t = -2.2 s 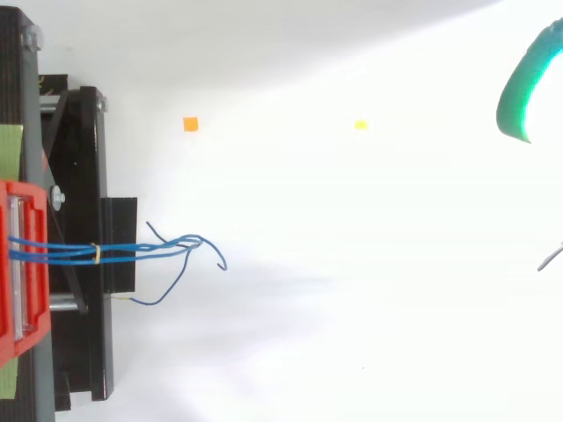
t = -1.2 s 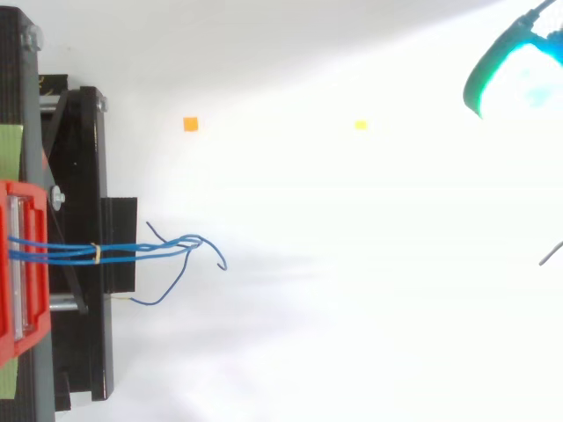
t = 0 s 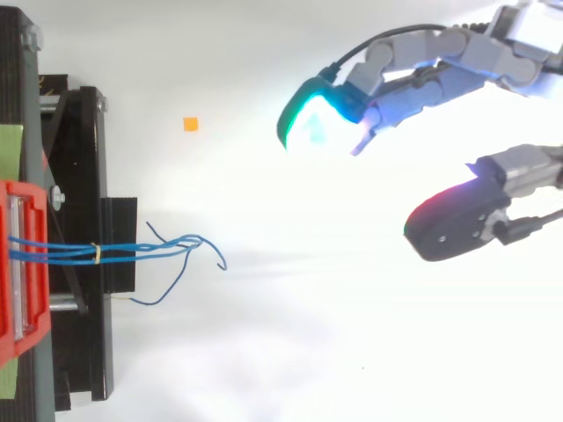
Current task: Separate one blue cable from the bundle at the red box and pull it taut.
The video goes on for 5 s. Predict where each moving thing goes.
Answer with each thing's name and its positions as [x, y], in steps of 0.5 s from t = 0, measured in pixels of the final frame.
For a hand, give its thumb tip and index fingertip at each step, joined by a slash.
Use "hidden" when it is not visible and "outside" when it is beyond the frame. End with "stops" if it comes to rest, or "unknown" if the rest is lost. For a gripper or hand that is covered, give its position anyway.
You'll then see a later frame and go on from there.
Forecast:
five-fingered robot hand: [395, 220]/[304, 172] [360, 207]/[280, 166] [319, 193]/[253, 156] [276, 183]/[224, 149] [228, 215]/[181, 180] [176, 271]/[125, 234] [146, 294]/[92, 261] [137, 304]/[90, 283] [128, 314]/[87, 304] [125, 299]/[88, 295] [124, 305]/[89, 293]

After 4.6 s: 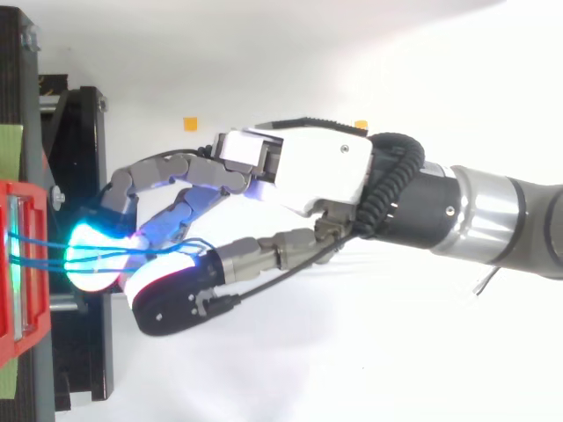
blue cable with yellow tag: [118, 264] [118, 264] [120, 263] [123, 259] [128, 245] [134, 232] [138, 218] [138, 205] [135, 195] [135, 187] [137, 188]
blue cable: [118, 250] [118, 250] [122, 250] [127, 248] [135, 235] [143, 222] [150, 207] [154, 192] [155, 181] [155, 172] [156, 172]
blue cable: [111, 253] [111, 253] [115, 254] [119, 253] [127, 241] [135, 229] [140, 215] [139, 199] [137, 188] [136, 179] [138, 181]
five-fingered robot hand: [125, 295]/[89, 291] [123, 308]/[89, 294] [128, 304]/[94, 291] [132, 301]/[99, 289] [136, 304]/[102, 291] [140, 306]/[104, 293] [142, 293]/[108, 287] [144, 258]/[116, 267] [145, 229]/[121, 246] [140, 204]/[123, 230] [129, 204]/[122, 236]

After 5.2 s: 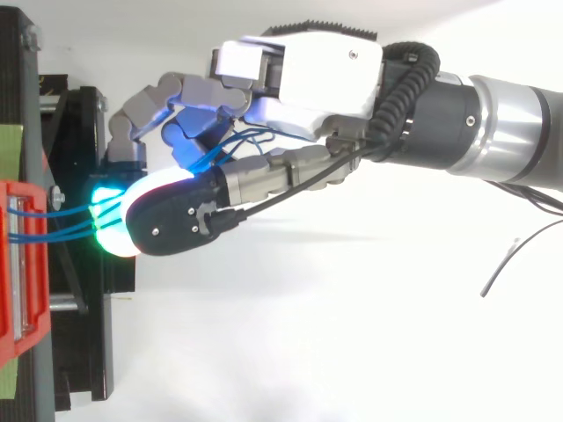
blue cable with yellow tag: [139, 193] [139, 192] [139, 197] [139, 204] [139, 207] [137, 217] [133, 231] [131, 254] [130, 274] stops
blue cable: [157, 177] [156, 174] [155, 176] [155, 178] [155, 180] [157, 190] [159, 199] [159, 211] [152, 225] [158, 224] [156, 222]
blue cable: [141, 188] [142, 186] [142, 189] [141, 192] [142, 194] [142, 202] [142, 211] [146, 225] [147, 241] [148, 238] [148, 234]
five-fingered robot hand: [121, 222]/[120, 256] [121, 228]/[116, 257] [121, 233]/[115, 260] [121, 238]/[114, 264] [135, 268]/[117, 266] [125, 268]/[118, 281] [121, 283]/[117, 296] [131, 323]/[116, 317] [159, 360]/[120, 332] [148, 359]/[114, 334] [142, 354]/[109, 332]

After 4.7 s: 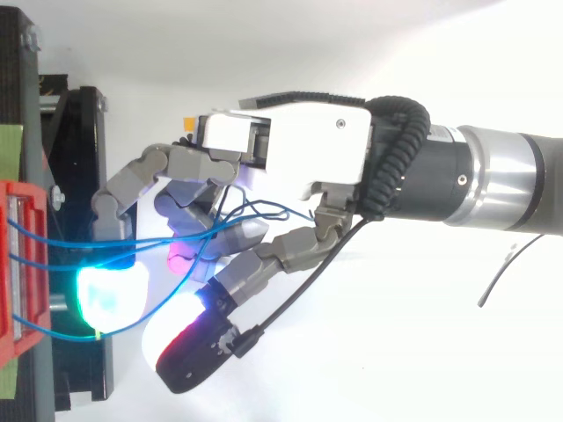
blue cable with yellow tag: [129, 274] [129, 271] [128, 269] [128, 268] [128, 265] [128, 271] [129, 277] [126, 287] [111, 301] [110, 299] [113, 290]
blue cable: [160, 224] [154, 221] [152, 219] [156, 220] [149, 219] [155, 217] [160, 217] [156, 225] [136, 238] [141, 236] [144, 223]
blue cable: [149, 237] [147, 232] [146, 229] [145, 231] [144, 229] [144, 229] [146, 230] [144, 241] [125, 258] [134, 250] [137, 237]
five-fingered robot hand: [145, 359]/[112, 334] [140, 352]/[108, 331] [139, 347]/[103, 328] [140, 338]/[98, 328] [124, 323]/[101, 326] [139, 340]/[112, 327] [152, 357]/[118, 329] [149, 360]/[108, 328] [121, 325]/[87, 318] [125, 329]/[100, 322] [133, 317]/[113, 311]

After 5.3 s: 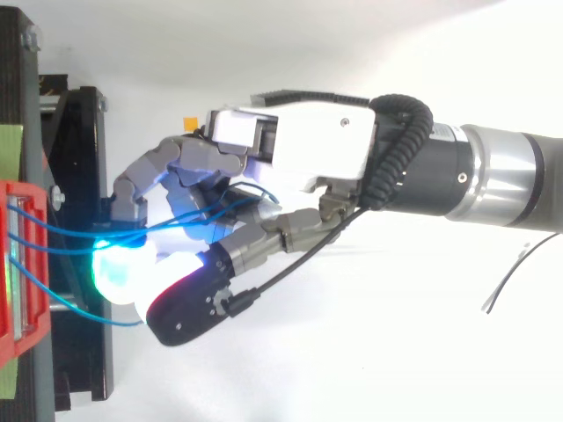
blue cable with yellow tag: [114, 285] [109, 277] [103, 269] [103, 267] [103, 270] [104, 269] [105, 272] [103, 282] [104, 290] [103, 296] [102, 300]
blue cable: [146, 215] [148, 198] [151, 181] [160, 178] [149, 175] [145, 171] [142, 192] [142, 210] [140, 226] [139, 244] [137, 253]
blue cable: [138, 229] [140, 212] [141, 195] [144, 192] [144, 187] [144, 183] [142, 203] [143, 222] [144, 237] [140, 253] [139, 269]
five-fingered robot hand: [137, 309]/[121, 304] [135, 273]/[117, 276] [132, 238]/[113, 247] [132, 225]/[124, 244] [123, 221]/[115, 242] [115, 221]/[106, 237] [120, 264]/[101, 259] [107, 265]/[97, 282] [109, 290]/[101, 297] [124, 322]/[110, 308] [139, 346]/[117, 319]

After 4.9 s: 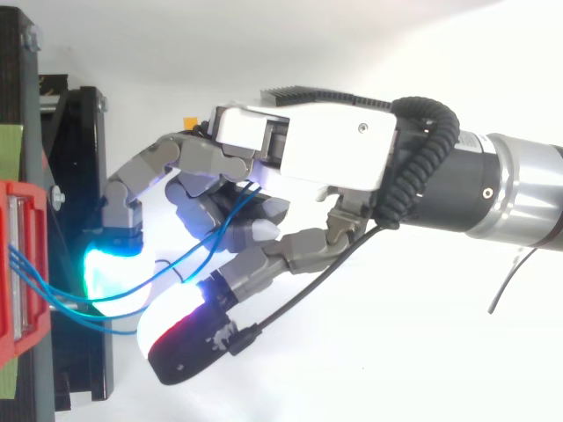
blue cable with yellow tag: [102, 300] [103, 302] [103, 304] [100, 305] [100, 302] [102, 301] [103, 294] [104, 287] [106, 276] stops
blue cable: [137, 252] [136, 256] [138, 262] [142, 283] [142, 297] [134, 300] [133, 303] [132, 307] [132, 331] [136, 328] [131, 323]
blue cable: [139, 268] [137, 272] [145, 278] [160, 303] [128, 323] [113, 331] [112, 334] [106, 343] [102, 348] [102, 346] [109, 330]
five-fingered robot hand: [139, 345]/[117, 318] [140, 347]/[118, 323] [144, 357]/[116, 328] [137, 361]/[106, 328] [121, 335]/[108, 328] [121, 337]/[108, 331] [120, 339]/[105, 337] [119, 341]/[100, 341] [121, 341]/[98, 340] [122, 340]/[99, 340] [141, 337]/[119, 341]

